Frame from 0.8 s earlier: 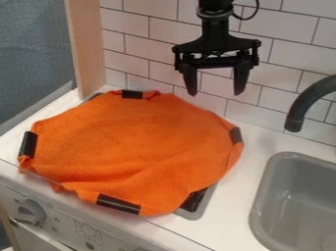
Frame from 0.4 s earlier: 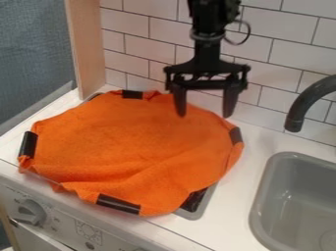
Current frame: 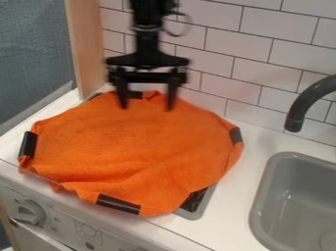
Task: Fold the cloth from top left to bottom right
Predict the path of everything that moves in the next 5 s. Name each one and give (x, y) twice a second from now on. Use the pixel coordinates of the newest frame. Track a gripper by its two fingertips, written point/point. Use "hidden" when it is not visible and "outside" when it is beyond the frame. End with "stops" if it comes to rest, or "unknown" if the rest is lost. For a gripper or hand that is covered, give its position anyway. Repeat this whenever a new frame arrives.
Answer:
orange cloth with black tape: (134, 150) (134, 150) (134, 150) (134, 150) (134, 150) (134, 150) (134, 150) (134, 150) (134, 150) (134, 147) (134, 142)
black robot gripper: (124, 108)/(169, 110) (99, 91)/(131, 101) (85, 75)/(107, 90) (96, 77)/(115, 92) (110, 81)/(127, 97) (114, 88)/(127, 100) (116, 93)/(126, 100) (118, 96)/(124, 100) (122, 97)/(125, 100) (122, 91)/(126, 93) (115, 79)/(118, 80)

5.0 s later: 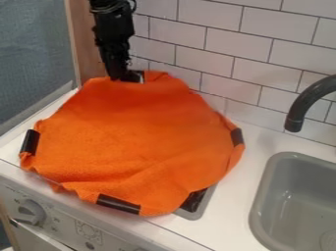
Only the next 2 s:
orange cloth with black tape: (134, 142) (134, 152) (134, 158) stops
black robot gripper: (115, 79)/(118, 80) (116, 109)/(120, 111) (115, 129)/(121, 132) (110, 130)/(123, 137) (104, 126)/(127, 140)

